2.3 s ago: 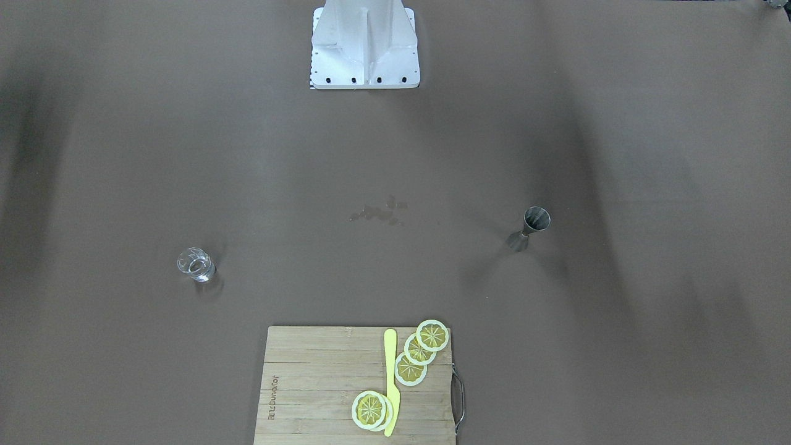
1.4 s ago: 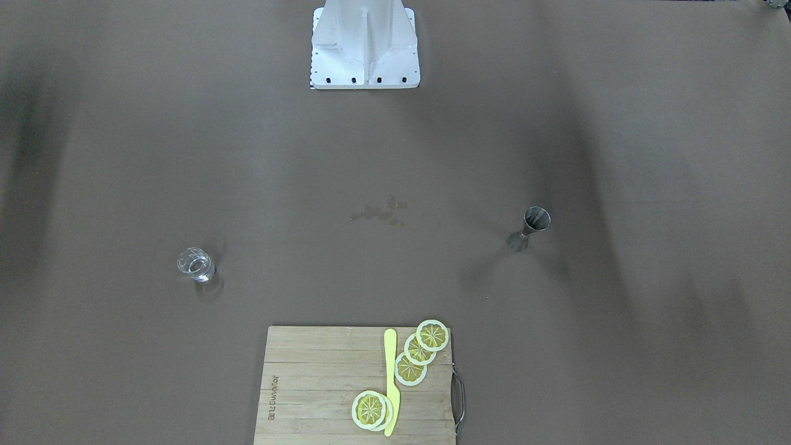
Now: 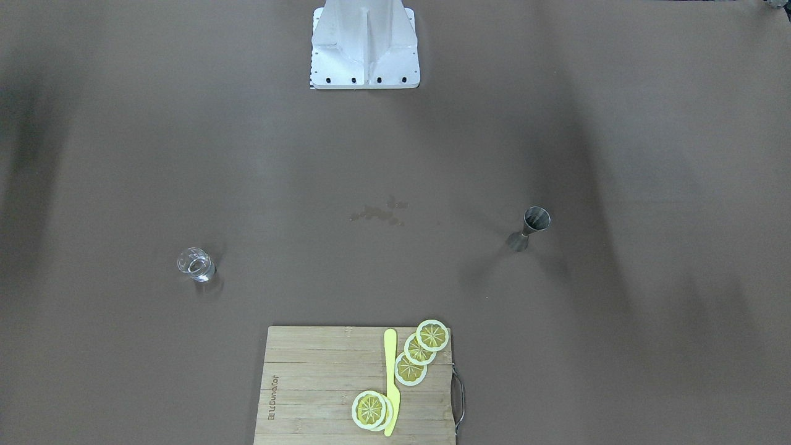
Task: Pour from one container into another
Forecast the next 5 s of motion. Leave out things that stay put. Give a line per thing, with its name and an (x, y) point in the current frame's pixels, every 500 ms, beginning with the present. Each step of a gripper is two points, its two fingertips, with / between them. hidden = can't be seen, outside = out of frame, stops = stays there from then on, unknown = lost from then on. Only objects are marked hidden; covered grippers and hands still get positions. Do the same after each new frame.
robot's left gripper: outside outside outside outside outside outside outside outside/(748, 167) (739, 193)/(701, 166) (695, 204)/(661, 173) (670, 213)/(638, 181)
robot's right gripper: outside outside outside outside outside outside (8, 212)/outside (28, 212)/outside (33, 224)/outside (60, 226)/(27, 274) (86, 220)/(62, 267)

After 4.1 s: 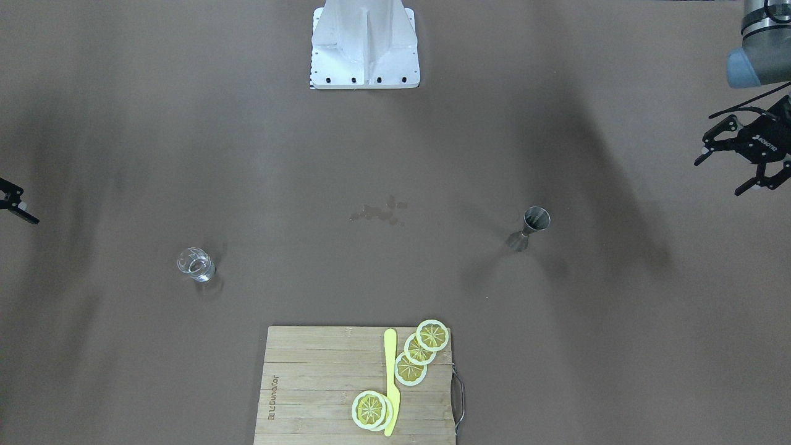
robot's left gripper: (728, 194)/(691, 166) (685, 207)/(652, 175) (665, 214)/(634, 182) (628, 217)/(599, 184) (601, 209)/(573, 176) (560, 198)/(537, 165) (533, 188)/(513, 156) (534, 182)/(509, 155) (548, 156)/(518, 130) (536, 149)/(504, 126) (575, 151)/(535, 135)
robot's right gripper: (37, 228)/outside (68, 224)/(37, 272) (92, 220)/(68, 267) (127, 219)/(110, 264) (155, 222)/(142, 265) (174, 230)/(161, 271) (176, 243)/(160, 283) (184, 247)/(169, 287) (192, 246)/(178, 286) (193, 247)/(179, 286) (199, 247)/(185, 286)

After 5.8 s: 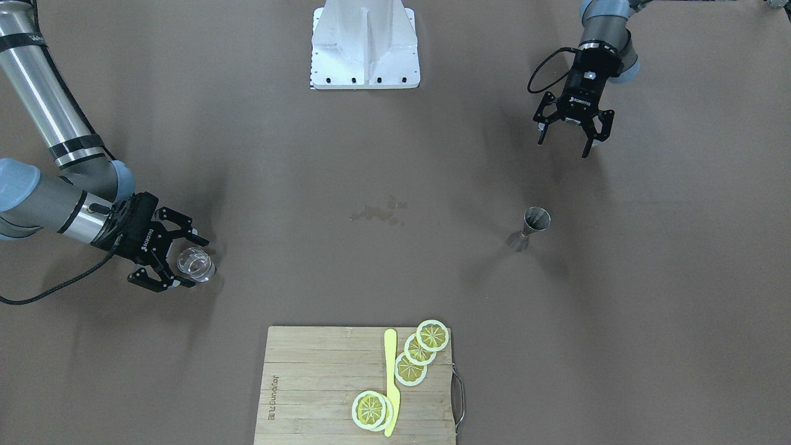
small clear glass cup: (196, 265) (196, 265) (196, 264) (196, 264) (196, 264) (187, 265) (171, 267) (158, 267) (152, 263) (153, 254) (169, 232)
steel double-cone jigger: (529, 229) (529, 229) (529, 229) (529, 229) (529, 229) (529, 229) (529, 229) (529, 229) (529, 229) (515, 229) (474, 228)
robot's left gripper: (582, 158)/(541, 146) (581, 168)/(541, 162) (580, 176)/(539, 173) (568, 194)/(527, 193) (560, 217)/(518, 218) (558, 231)/(517, 232) (549, 239)/(514, 240) (538, 244)/(521, 244) (532, 244)/(522, 244) (529, 245)/(518, 245) (479, 252)/(467, 249)
robot's right gripper: (206, 248)/(193, 285) (205, 252)/(193, 287) (208, 256)/(197, 288) (210, 256)/(199, 288) (211, 258)/(201, 286) (211, 262)/(203, 284) (198, 266)/(188, 290) (174, 266)/(163, 292) (170, 263)/(159, 290) (175, 254)/(164, 283) (190, 233)/(178, 263)

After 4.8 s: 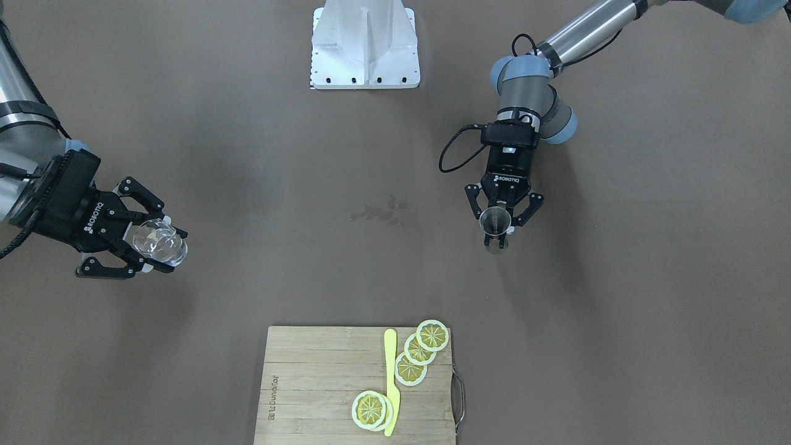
small clear glass cup: (161, 244) (183, 212) (238, 189) (297, 168) (312, 175) (325, 183) (328, 185) (322, 181) (315, 177) (281, 187) (247, 197)
steel double-cone jigger: (496, 229) (433, 226) (407, 226) (385, 226) (377, 220) (370, 213) (365, 209) (364, 208) (362, 206) (358, 205) (353, 203)
robot's left gripper: (502, 250)/(491, 248) (437, 251)/(425, 247) (413, 248)/(401, 243) (391, 251)/(380, 247) (376, 240)/(365, 235) (371, 235)/(361, 230) (369, 233)/(359, 228) (366, 230)/(356, 225) (366, 229)/(356, 224) (366, 229)/(356, 224) (355, 226)/(345, 221)
robot's right gripper: (184, 242)/(172, 272) (206, 214)/(194, 246) (246, 184)/(235, 215) (309, 169)/(301, 199) (340, 181)/(333, 212) (341, 186)/(334, 216) (335, 181)/(331, 211) (333, 178)/(331, 207) (317, 178)/(316, 208) (272, 194)/(272, 224) (253, 199)/(251, 230)

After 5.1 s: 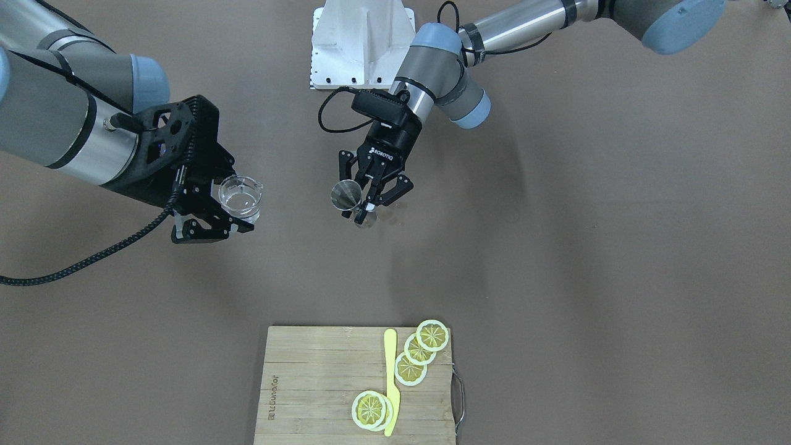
small clear glass cup: (240, 199) (253, 188) (266, 176) (279, 165) (285, 168) (290, 171) (294, 173) (295, 174) (297, 174) (300, 177) (303, 179)
steel double-cone jigger: (352, 203) (347, 201) (342, 199) (336, 197) stops
robot's left gripper: (352, 225)/(342, 220) (341, 222)/(331, 217) (339, 220)/(329, 215) stops
robot's right gripper: (256, 198)/(254, 230) (279, 192)/(278, 223) (291, 175)/(292, 203) (280, 170)/(281, 197) (278, 171)/(279, 199) (289, 175)/(291, 204) (285, 175)/(287, 203) (282, 175)/(284, 204) (285, 176)/(287, 204) stops

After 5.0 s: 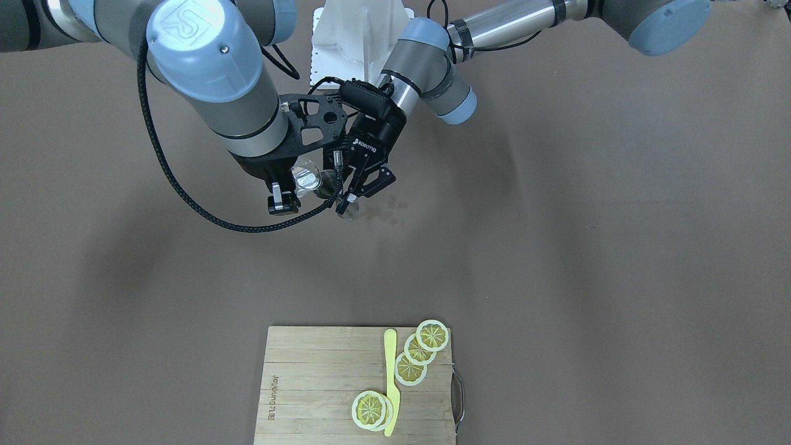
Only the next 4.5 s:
robot's right gripper: (290, 179)/(293, 207) (285, 179)/(288, 207) (288, 175)/(291, 203) (285, 170)/(290, 199) (282, 166)/(287, 195) (283, 164)/(289, 193) (285, 167)/(291, 195) (284, 166)/(291, 195) (290, 168)/(296, 197) (295, 171)/(302, 200)

